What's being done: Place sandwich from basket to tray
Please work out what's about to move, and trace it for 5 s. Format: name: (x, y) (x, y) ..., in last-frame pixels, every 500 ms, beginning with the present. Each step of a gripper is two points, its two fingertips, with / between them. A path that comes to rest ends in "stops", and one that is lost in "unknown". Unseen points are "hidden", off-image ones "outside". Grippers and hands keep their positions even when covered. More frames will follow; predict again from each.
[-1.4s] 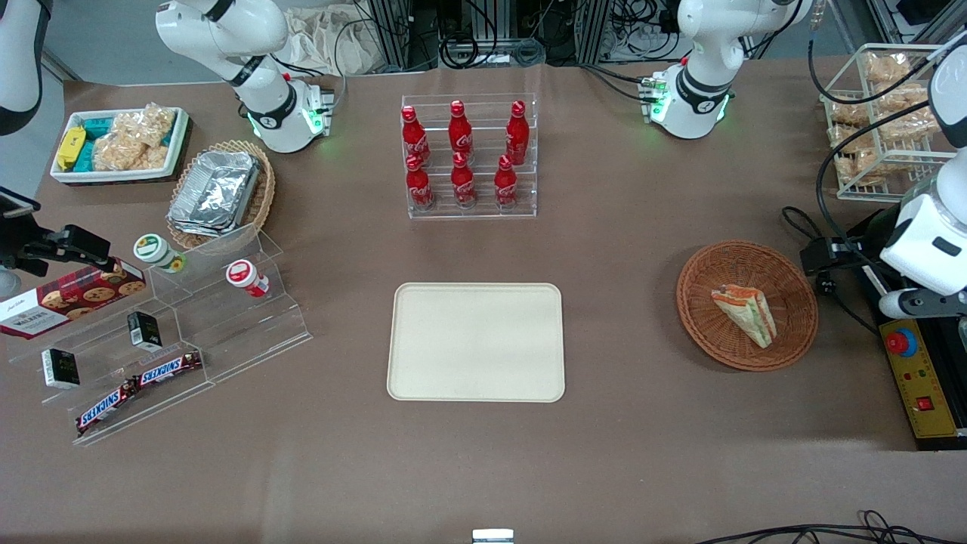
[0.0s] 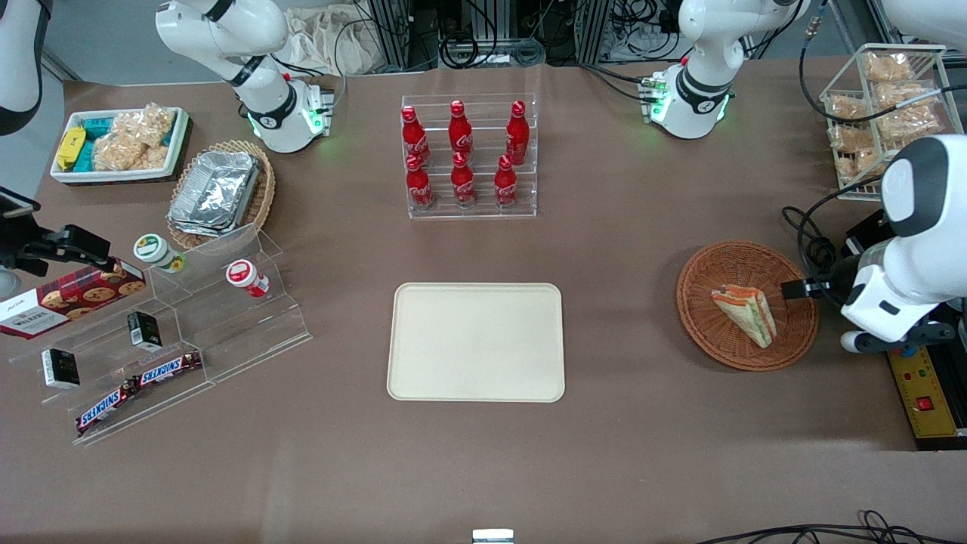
wrapped triangular sandwich: (746, 314) (746, 314) (746, 314) (746, 314) (769, 312) (783, 312) (736, 316) hidden hidden hidden (541, 342)
gripper: (789, 301)/(840, 292) (763, 322)/(803, 303) (744, 332)/(776, 310) (741, 327)/(768, 309) (754, 316)/(765, 309) (800, 318)/(808, 314) (679, 331)/(687, 329) (557, 335)/(564, 336) (537, 340)/(548, 342) (530, 340)/(570, 343) (632, 342)/(687, 335)

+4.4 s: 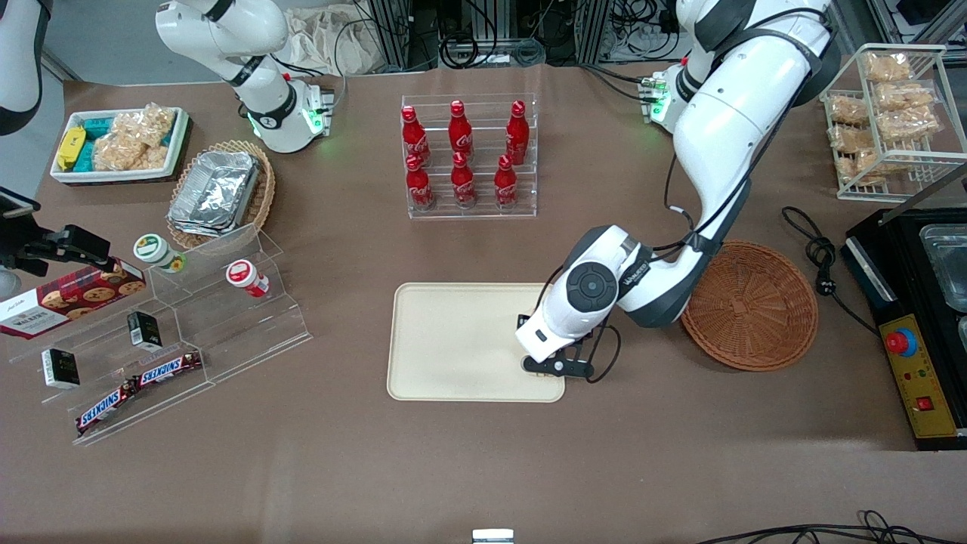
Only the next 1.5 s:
gripper: (529, 339)/(562, 343) (591, 341)/(643, 338) (711, 323)/(770, 309) (787, 296)/(854, 286)

